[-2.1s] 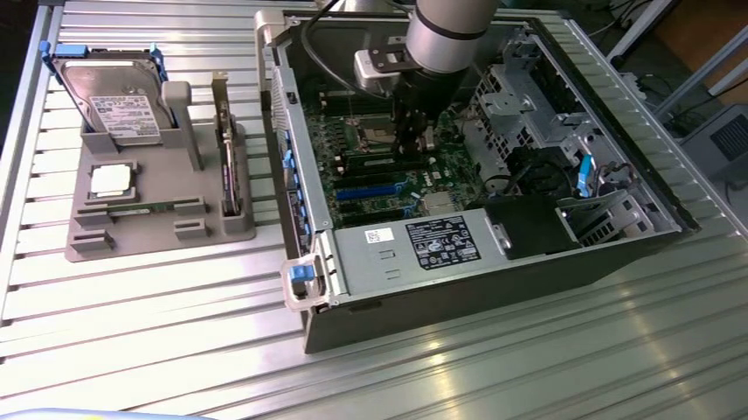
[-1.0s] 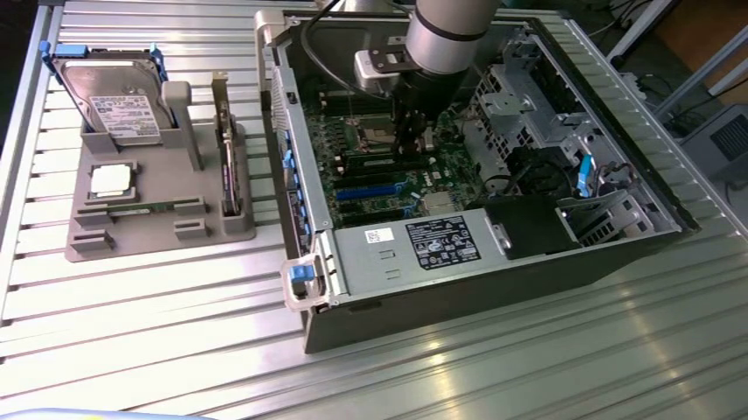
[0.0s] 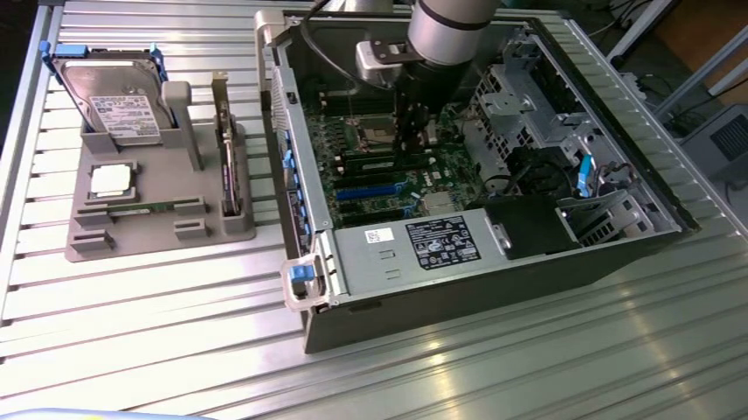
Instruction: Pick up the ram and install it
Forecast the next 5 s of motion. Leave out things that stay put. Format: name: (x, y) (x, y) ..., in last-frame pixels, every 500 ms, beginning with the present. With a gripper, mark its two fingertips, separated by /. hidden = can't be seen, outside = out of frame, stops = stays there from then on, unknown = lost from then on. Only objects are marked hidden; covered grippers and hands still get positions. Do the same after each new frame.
black robot gripper: (402, 154)/(402, 149) (417, 152)/(416, 147) (431, 149)/(430, 144) (446, 146)/(445, 142) (460, 144)/(459, 139) (472, 137)/(471, 133) (482, 129)/(481, 125) (487, 123)/(486, 119) (472, 126)/(471, 122) (448, 135)/(447, 131) (434, 147)/(433, 142)

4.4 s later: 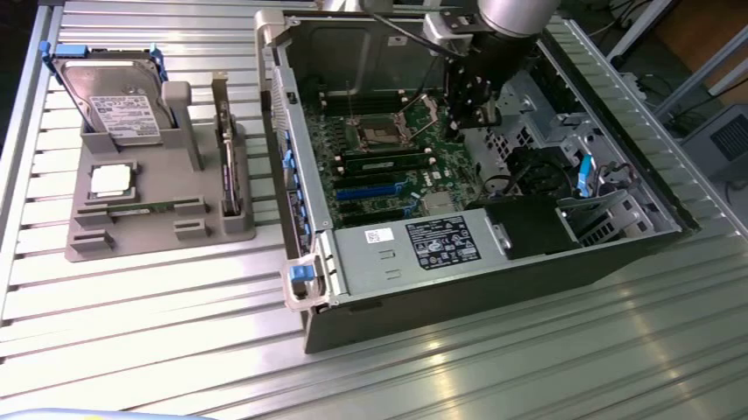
black robot gripper: (451, 133)/(450, 128) (437, 145)/(436, 140) (427, 151)/(425, 147) (421, 151)/(420, 146) (403, 152)/(403, 147) (383, 153)/(383, 149) (363, 155)/(363, 151) (355, 158)/(355, 154) (354, 161)/(354, 156) (356, 154)/(356, 150) (373, 152)/(373, 147)

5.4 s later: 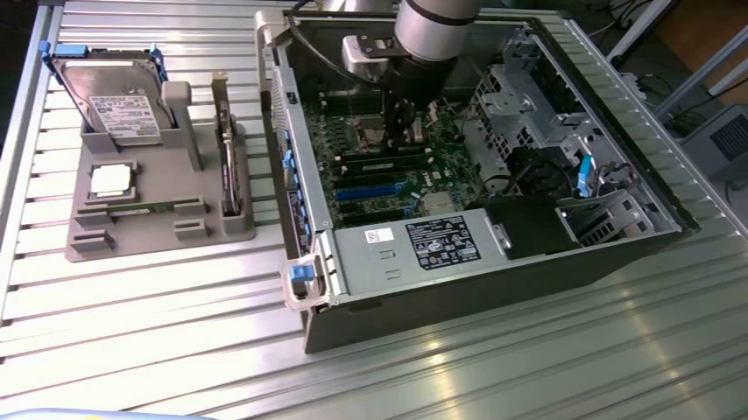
black robot gripper: (389, 150)/(389, 146) (409, 149)/(408, 144) (426, 147)/(425, 143) (439, 144)/(438, 140) (450, 136)/(449, 132) (462, 124)/(461, 119) (470, 114)/(468, 109) (478, 110)/(477, 105) (485, 107)/(484, 103) stops

